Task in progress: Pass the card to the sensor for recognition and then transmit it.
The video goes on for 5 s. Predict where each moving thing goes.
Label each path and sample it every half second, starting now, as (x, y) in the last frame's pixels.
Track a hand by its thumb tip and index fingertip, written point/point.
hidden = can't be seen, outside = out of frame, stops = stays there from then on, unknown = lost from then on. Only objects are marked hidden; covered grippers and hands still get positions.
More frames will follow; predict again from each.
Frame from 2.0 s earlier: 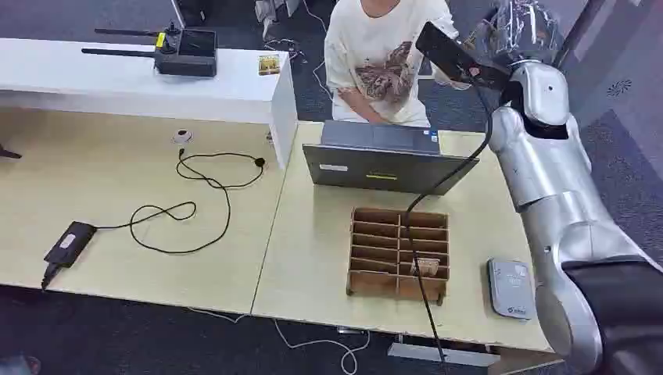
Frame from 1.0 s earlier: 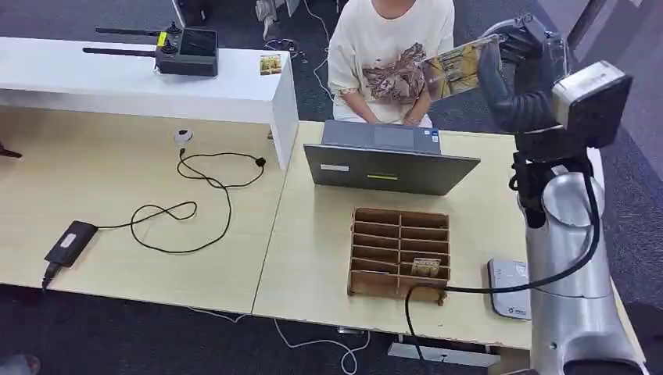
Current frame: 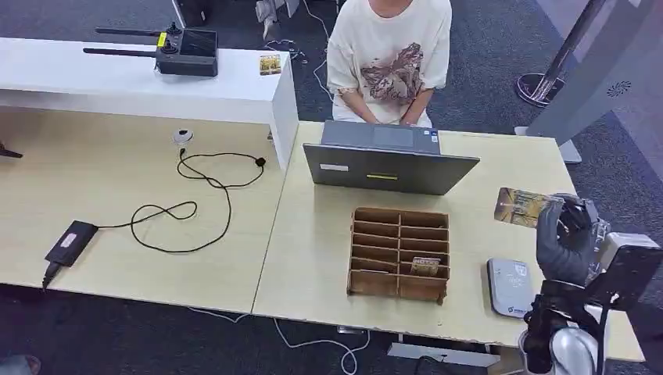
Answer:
gold patterned card: (527, 209) (541, 231) (555, 254) (565, 274) (551, 284) (527, 292) (525, 302) (523, 300) (524, 301) (531, 299) (567, 294)
robot hand: (553, 205)/(552, 200) (565, 230)/(566, 225) (577, 254)/(580, 251) (584, 276)/(589, 273) (571, 285)/(576, 283) (545, 292)/(551, 290) (543, 301)/(548, 300) (539, 301)/(544, 300) (538, 305)/(545, 302) (544, 304)/(551, 302) (581, 302)/(588, 297)

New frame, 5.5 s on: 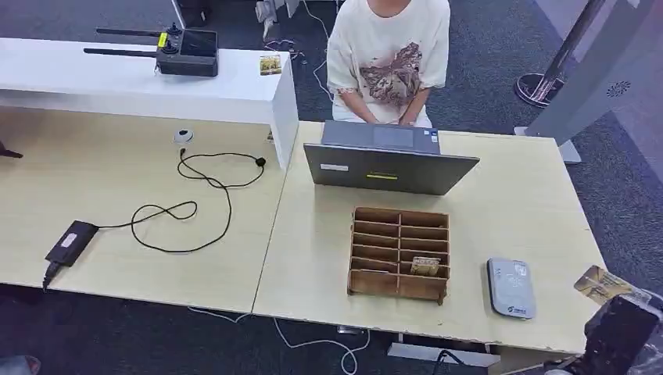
gold patterned card: (604, 288) (609, 264) (592, 249) (564, 197) (536, 145) (508, 88) (465, 49) (464, 41) (464, 47) (456, 47) (455, 48)
robot hand: (618, 299)/(625, 292) (628, 267)/(633, 260) (606, 246)/(611, 239) (573, 190)/(581, 183) (541, 134)/(550, 126) (510, 75)/(519, 66) (466, 36)/(474, 26) (462, 33)/(471, 26) (461, 39)/(470, 31) (453, 39)/(462, 32) (452, 41)/(461, 32)
human hand on the right: outside outside outside outside outside outside outside outside outside (437, 58)/(444, 60) (441, 38)/(451, 42)

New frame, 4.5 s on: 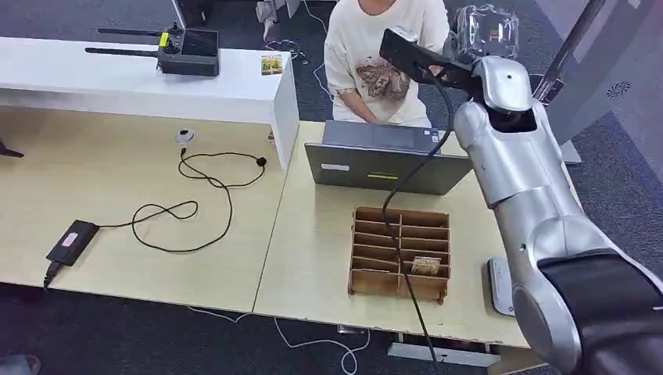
robot hand: (453, 39)/(462, 32) (452, 41)/(461, 32) (450, 50)/(469, 10) (446, 59)/(504, 9) (461, 99)/(553, 25) (489, 194)/(576, 135) (479, 280)/(550, 230) (465, 276)/(512, 236) (451, 273)/(474, 243) (436, 267)/(444, 241) (417, 259)/(426, 227)
human hand on the right: (437, 58)/(444, 60) (441, 38)/(451, 42) (424, 68)/(429, 71) (404, 96)/(398, 105) outside outside outside outside outside outside outside

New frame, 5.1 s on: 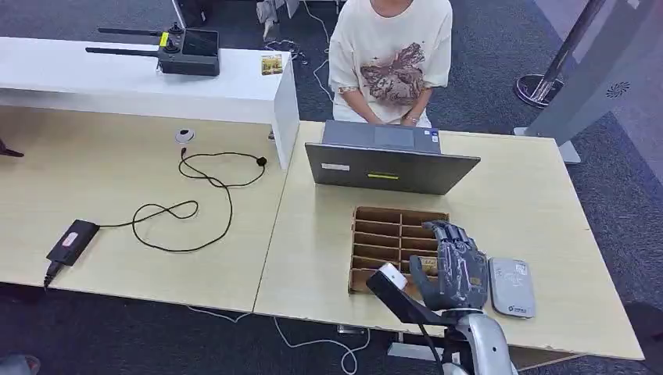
robot hand: (413, 258)/(423, 225) (416, 258)/(422, 232) (426, 261)/(432, 238) (422, 266)/(430, 241) (416, 266)/(424, 243) (418, 267)/(422, 250) (421, 266)/(423, 254) (424, 264)/(427, 255) stops

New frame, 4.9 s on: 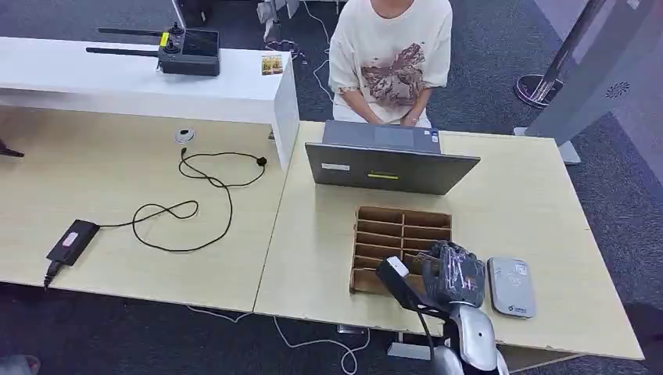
gold patterned card: (426, 262) (425, 261) (424, 259) (422, 257) (417, 255) (402, 258) (396, 258) (413, 248) (437, 231) (441, 225) (436, 211)
brown and gold card: (375, 270) (378, 267) (379, 265) (379, 261) (380, 256) (379, 256) (373, 254) stops
robot hand: (426, 262)/(429, 254) (426, 261)/(428, 253) (424, 260)/(427, 252) (422, 259)/(426, 251) (417, 259)/(423, 250) (410, 262)/(415, 252) (405, 264)/(408, 254) (418, 255)/(425, 244) (445, 239)/(449, 230) (448, 235)/(451, 226) (444, 221)/(447, 212)

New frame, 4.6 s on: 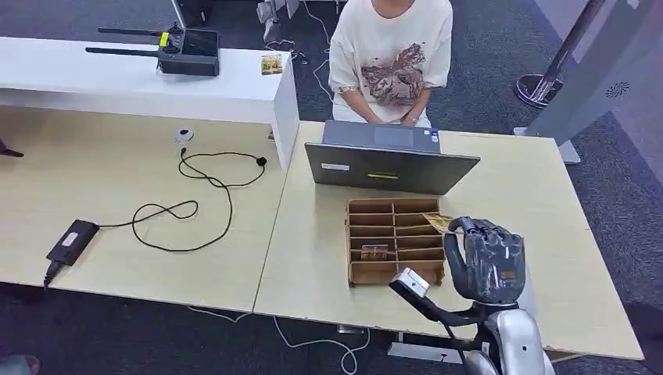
gold patterned card: (441, 224) (434, 207) (427, 191) (421, 169) (416, 122) (408, 84) (394, 62) (396, 54) (402, 53) (408, 54) hidden
robot hand: (449, 234)/(452, 225) (443, 218)/(446, 209) (437, 202)/(441, 192) (432, 179)/(435, 169) (428, 128)/(429, 117) (418, 88)/(418, 76) (398, 63)/(399, 52) (398, 56)/(399, 45) (401, 60)/(412, 30) (404, 64)/(427, 12) (415, 132)/(443, 76)
human hand on the right: outside outside outside outside outside outside (384, 81)/(379, 86) (389, 56)/(386, 62) (396, 52)/(392, 59) (403, 56)/(397, 62) outside

